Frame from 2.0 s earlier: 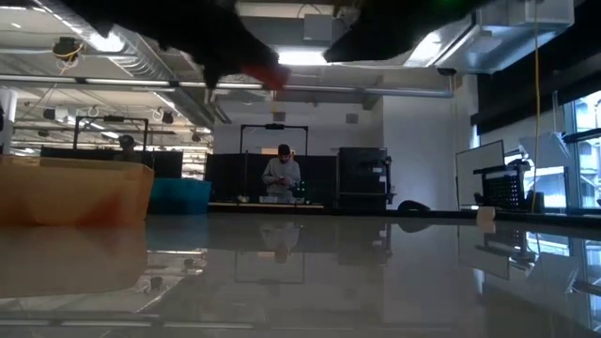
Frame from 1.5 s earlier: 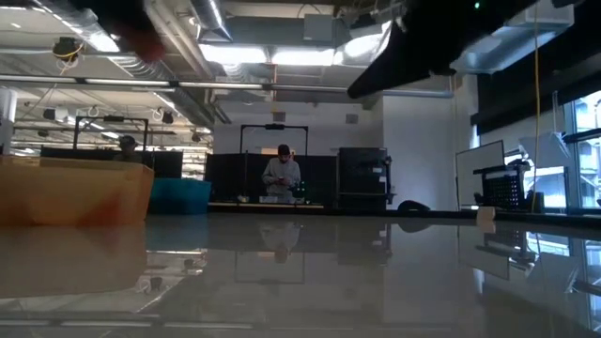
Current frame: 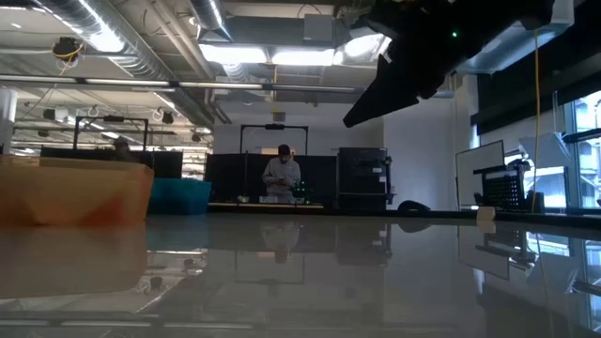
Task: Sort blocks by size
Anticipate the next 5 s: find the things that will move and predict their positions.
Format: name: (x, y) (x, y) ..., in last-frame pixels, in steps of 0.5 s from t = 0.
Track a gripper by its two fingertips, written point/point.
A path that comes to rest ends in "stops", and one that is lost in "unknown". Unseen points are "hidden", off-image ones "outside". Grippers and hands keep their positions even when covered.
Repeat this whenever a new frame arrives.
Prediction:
long green block: hidden hidden hidden hidden hidden (584, 227) (536, 226) (517, 225) (516, 225) (499, 217) (433, 167)
robot's left gripper: outside (73, 14)/outside (193, 56)/(189, 53) (196, 103)/(193, 105) (211, 86)/(208, 87) (210, 87)/(207, 88) (210, 87)/(207, 88) (204, 81)/(198, 82) (203, 80)/(197, 81) (210, 69)/(203, 72) (229, 60)/(221, 66)
robot's right gripper: (346, 124)/(352, 122) (403, 122)/(408, 118) (541, 182)/(549, 169) outside outside (594, 222)/(595, 222) (496, 202)/(496, 202) (507, 190)/(514, 186) (514, 233)/(527, 229) (513, 234)/(518, 232) (424, 177)/(427, 184)

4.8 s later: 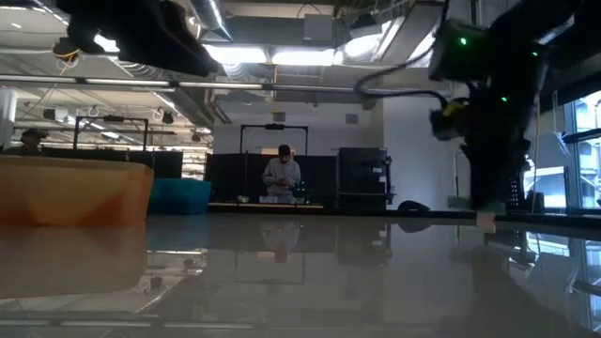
long green block: (476, 205) (367, 110) (345, 99) (331, 91) (331, 90) (331, 91) hidden hidden hidden hidden hidden
robot's left gripper: (219, 69)/(210, 73) (248, 48)/(237, 51) (302, 67)/(293, 73) (333, 83)/(322, 91) (332, 88)/(326, 93) (310, 75)/(306, 76) (139, 39)/(130, 33) outside outside outside (159, 44)/(142, 33)
robot's right gripper: (478, 212)/(482, 213) (367, 110)/(365, 125) (336, 82)/(330, 102) (328, 83)/(321, 103) (327, 84)/(321, 103) (352, 60)/(336, 103) (364, 122)/(355, 159) (369, 163)/(365, 192) (370, 165)/(367, 194) (370, 163)/(369, 188) (453, 179)/(454, 184)

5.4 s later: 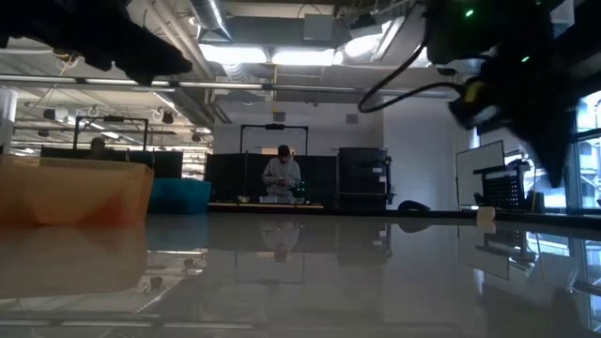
robot's right gripper: (555, 187)/(555, 186) outside outside outside outside outside outside outside outside outside outside

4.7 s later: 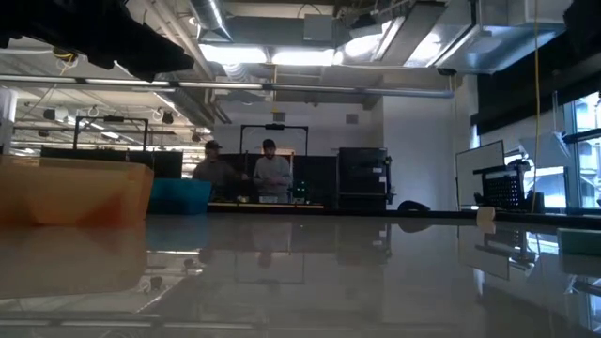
brown wooden block: hidden hidden hidden hidden hidden (545, 144) (386, 126) (310, 114) (295, 99) stops
robot's left gripper: (193, 63)/(184, 56) (192, 67)/(183, 59) (191, 72)/(181, 65) (191, 70)/(182, 64) (192, 68)/(182, 62) (205, 64)/(195, 47) (234, 84)/(239, 63) (271, 97)/(281, 77) (288, 101)/(299, 80) stops
robot's right gripper: outside outside outside outside outside (555, 158)/(539, 161) (375, 134)/(379, 132) (301, 118)/(310, 117) (286, 103)/(296, 103) (289, 103)/(299, 102) (284, 99)/(293, 99)

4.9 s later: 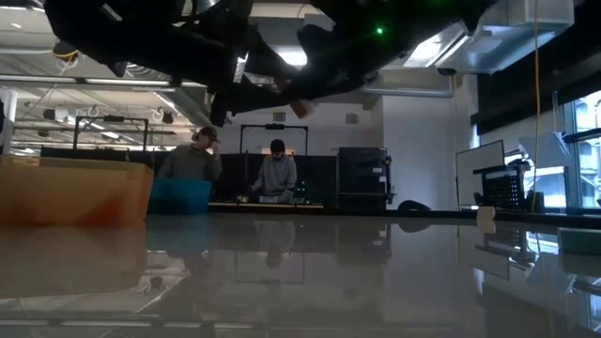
long green block: (584, 242) (584, 242) (584, 242) (584, 242) (584, 242) (584, 242) (584, 242) (584, 242) (584, 242) (583, 241) (513, 191)
brown wooden block: (294, 97) (292, 100) (254, 56) (68, 8) hidden hidden hidden hidden hidden hidden hidden
robot's left gripper: (289, 101)/(300, 79) (292, 94)/(296, 87) (255, 41)/(255, 36) outside outside outside outside (140, 28)/(116, 5) (148, 27)/(125, 6) (147, 27)/(125, 5) (156, 33)/(137, 13)
robot's right gripper: (286, 100)/(296, 100) (282, 100)/(293, 100) (331, 72)/(333, 77) (373, 130)/(372, 132) (382, 169)/(382, 168) (377, 173)/(379, 173) (409, 181)/(407, 186) outside outside outside (535, 209)/(523, 208)

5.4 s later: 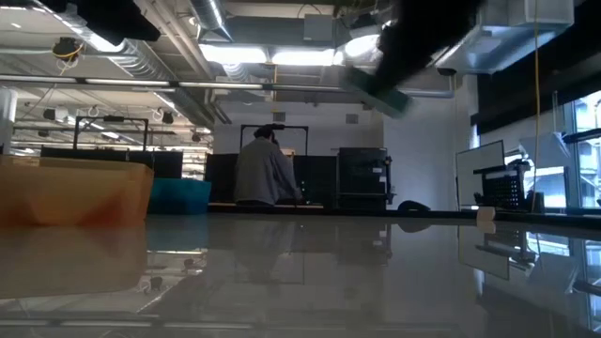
long green block: (377, 92) (299, 32) (263, 5) hidden hidden hidden (109, 8) hidden hidden hidden hidden
robot's left gripper: (159, 36)/(142, 17) (193, 3)/outside outside outside outside outside outside outside outside outside outside
robot's right gripper: (380, 101)/(375, 108) (265, 18)/(267, 29) outside outside outside outside outside/(298, 14) (335, 25)/(328, 55) (341, 33)/(333, 61) (368, 59)/(359, 83) (494, 141)/(493, 145)

